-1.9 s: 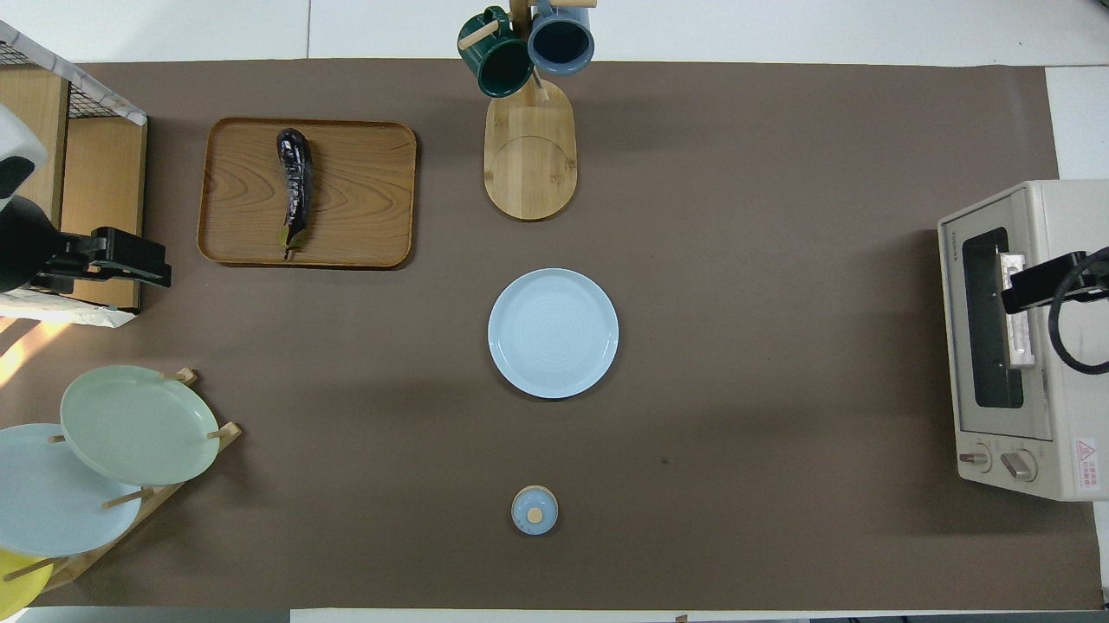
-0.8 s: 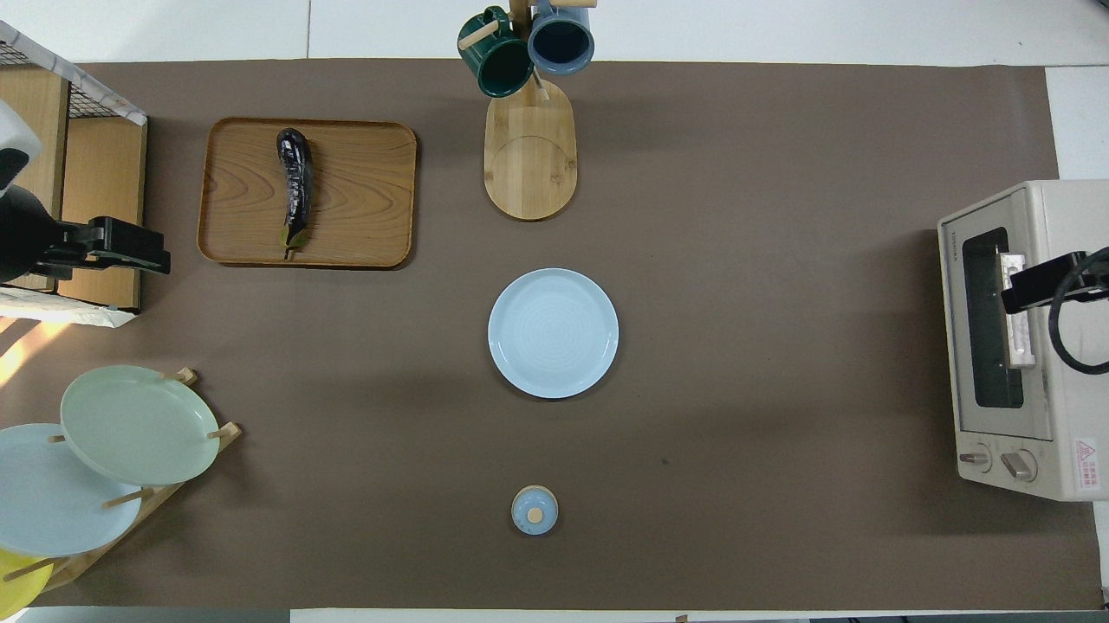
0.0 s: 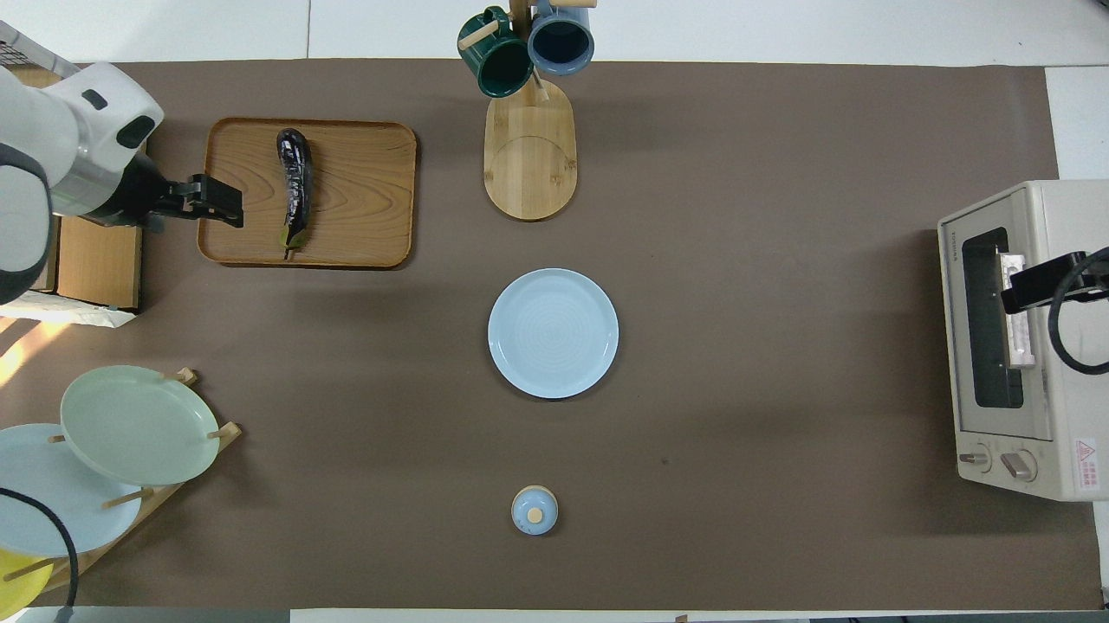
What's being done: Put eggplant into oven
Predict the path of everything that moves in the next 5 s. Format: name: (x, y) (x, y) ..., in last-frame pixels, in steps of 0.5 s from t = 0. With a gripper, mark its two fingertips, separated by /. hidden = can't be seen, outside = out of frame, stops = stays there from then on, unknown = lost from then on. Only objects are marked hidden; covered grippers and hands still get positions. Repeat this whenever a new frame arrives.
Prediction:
dark purple eggplant: (296, 190) (296, 190) (296, 190) (296, 190) (296, 190) (293, 180) (327, 199) (503, 310) (545, 334) stops
oven door with glass window: (995, 317) (995, 317) (995, 317) (995, 317) (995, 317) (995, 317) (995, 317) (995, 317) (995, 317) (984, 317) (942, 319)
robot's left gripper: (231, 215)/(156, 221) (304, 202)/(243, 202) (315, 192)/(259, 190) (315, 195)/(264, 192) (311, 199)/(276, 197) (300, 188)/(283, 187) (355, 215)/(335, 217) (519, 316)/(499, 316) (559, 338)/(540, 338) (563, 338)/(542, 338) (527, 279)/(461, 283)
robot's right gripper: (1107, 291)/(1014, 301) (1107, 291)/(1014, 301) (1107, 291)/(1014, 301) (1107, 291)/(1014, 301) (1107, 291)/(1014, 301) (1105, 286)/(1011, 296) (1015, 290)/(995, 293) (1013, 296)/(1013, 297) (1017, 311)/(1016, 311) (1001, 316)/(1001, 317) (895, 320)/(894, 320)

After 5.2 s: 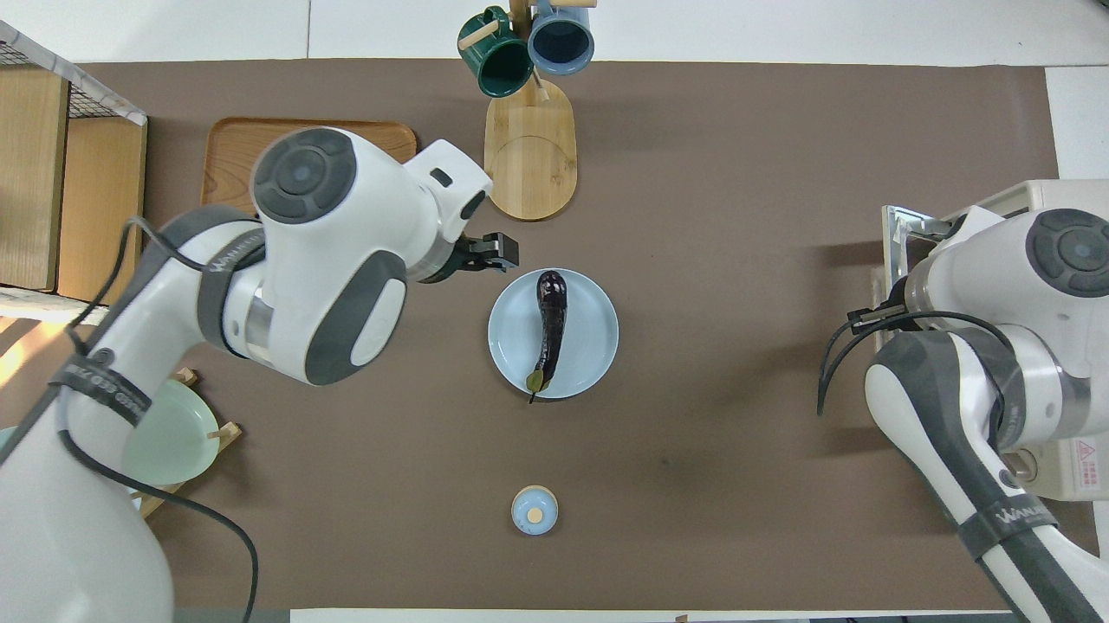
dark purple eggplant: (549, 332) (549, 332) (554, 332) (549, 332) hidden (549, 332) (549, 332) (554, 336) (599, 338) (721, 298) hidden
light blue plate: (553, 332) (553, 332) (553, 332) (553, 332) (553, 332) (553, 332) (553, 332) (554, 334) (590, 332) (707, 296) hidden
oven door with glass window: (927, 320) (909, 323) (899, 325) stops
robot's left gripper: (478, 251)/(408, 258) (311, 218)/(238, 226) (242, 225)/(161, 228) (200, 254)/(107, 254) (212, 290)/(123, 290) (194, 273)/(103, 275) (185, 268)/(93, 272) (193, 282)/(102, 285) (192, 283)/(101, 286) (191, 283)/(100, 286) (183, 283)/(92, 288)
robot's right gripper: (865, 321)/(864, 321) (837, 323)/(837, 324) (797, 320)/(796, 320) (651, 298)/(641, 300) (492, 320)/(466, 321) (501, 334)/(480, 335) (506, 342)/(486, 343) (502, 346)/(493, 347) (523, 336)/(521, 336) (684, 303)/(682, 303) (865, 338)/(863, 339)

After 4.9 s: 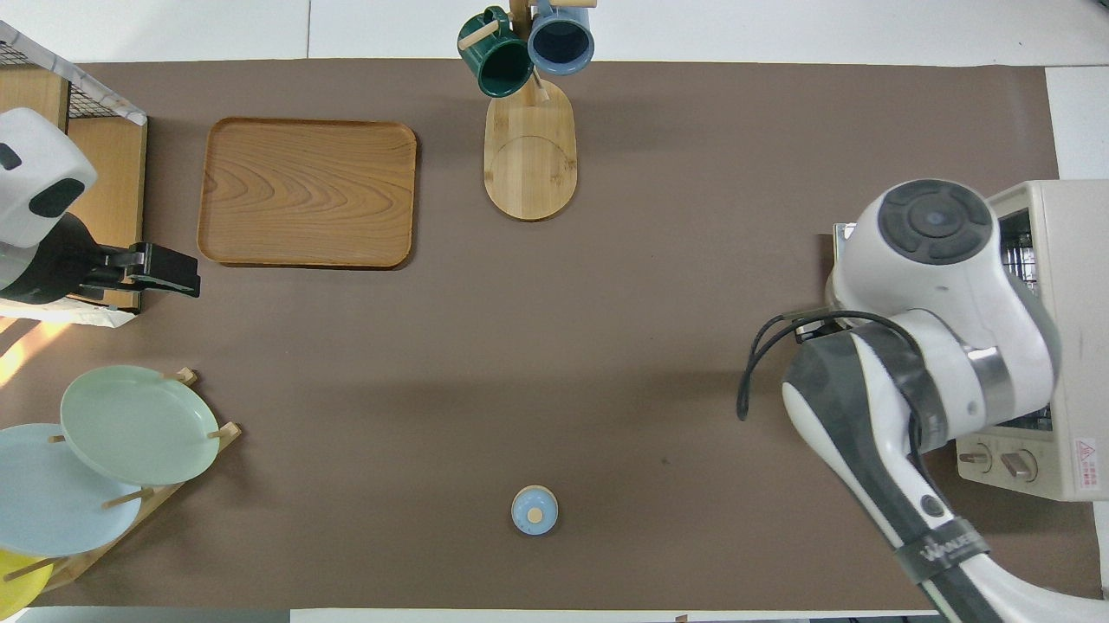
light blue plate: hidden (1003, 311) (1003, 311) (989, 314) hidden hidden (995, 320) hidden hidden (1038, 322) (1038, 322)
oven door with glass window: (899, 325) (899, 325) (899, 325) (899, 325) (899, 325) (899, 325) (899, 325) (932, 321) (969, 317) (995, 317) (995, 317)
robot's right gripper: (839, 339)/(837, 339) (940, 331)/(938, 332) (944, 326)/(942, 326) (955, 323)/(937, 326) (863, 303)/(863, 304) (827, 324)/(827, 324) (827, 325)/(826, 325) (878, 304)/(878, 304) (965, 306)/(965, 306) (1020, 318)/(1016, 319) (1064, 290)/(999, 307)

